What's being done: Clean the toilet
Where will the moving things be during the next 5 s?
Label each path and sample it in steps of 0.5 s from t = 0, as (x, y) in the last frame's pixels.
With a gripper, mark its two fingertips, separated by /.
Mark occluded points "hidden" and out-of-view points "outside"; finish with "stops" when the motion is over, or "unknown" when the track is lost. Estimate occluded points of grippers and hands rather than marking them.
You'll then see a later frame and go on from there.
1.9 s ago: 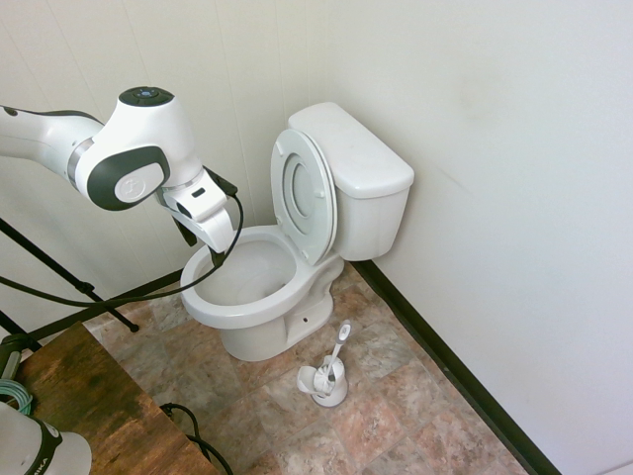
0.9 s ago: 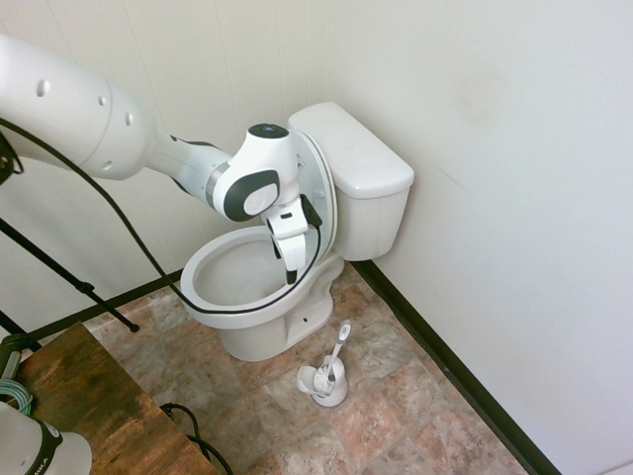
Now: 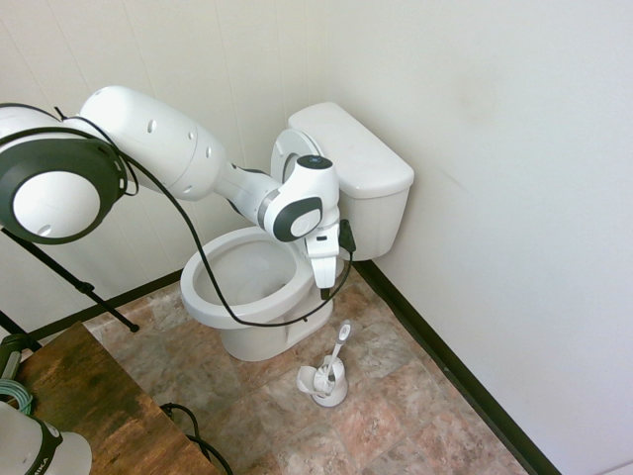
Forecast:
robot gripper: (325, 299)/(318, 273) (337, 324)/(334, 299) (341, 340)/(340, 315) (339, 347)/(339, 323) (343, 348)/(343, 326) (343, 344)/(343, 331) (343, 340)/(342, 334) (342, 340)/(341, 334) (337, 343)/(336, 337) (333, 345)/(330, 339) (325, 327)/(322, 321)

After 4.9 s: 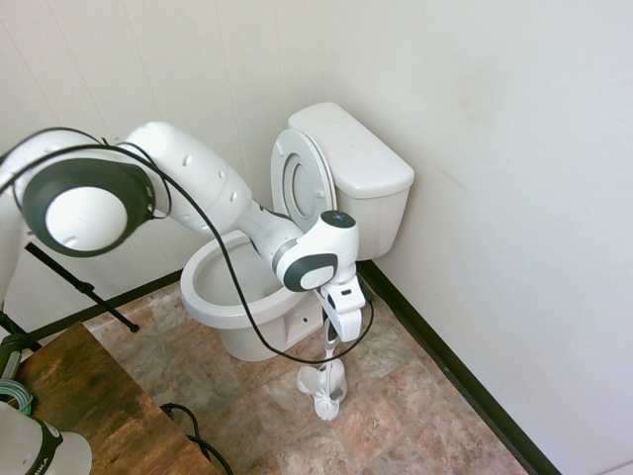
white toilet brush: (327, 367) (306, 316) (284, 284) (261, 253) (244, 228) (266, 237) (275, 242) (264, 244) (243, 255) (236, 264) (257, 267)
robot gripper: (332, 340)/(329, 334) (304, 290)/(301, 284) (280, 260)/(277, 255) (256, 231)/(253, 226) (239, 208)/(236, 204) (263, 219)/(260, 215) (271, 222)/(268, 218) (257, 223)/(254, 219) (232, 232)/(229, 228) (224, 242)/(221, 238) (249, 250)/(246, 246)

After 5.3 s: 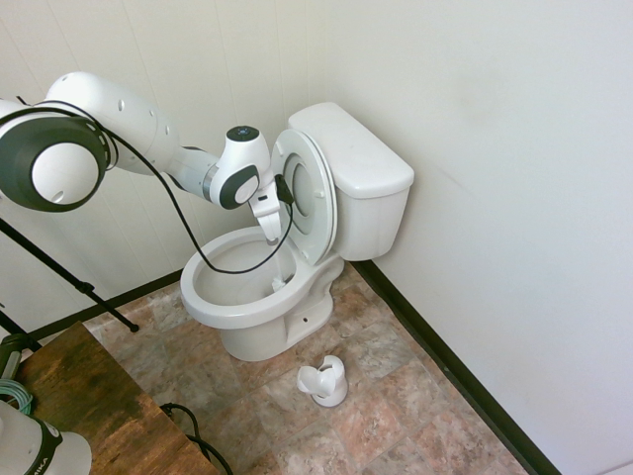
white toilet brush: (277, 258) (276, 245) (268, 244) (259, 243) (280, 243) (315, 274) (315, 301) (315, 325) (315, 341) (318, 349) (321, 351)
robot gripper: (272, 240)/(269, 237) (271, 226)/(268, 222) (260, 223)/(257, 219) (248, 211)/(245, 207) (270, 210)/(267, 205) (310, 243)/(308, 238) (314, 277)/(312, 272) (318, 303)/(316, 298) (321, 319)/(319, 314) (327, 327)/(325, 322) (331, 329)/(329, 324)

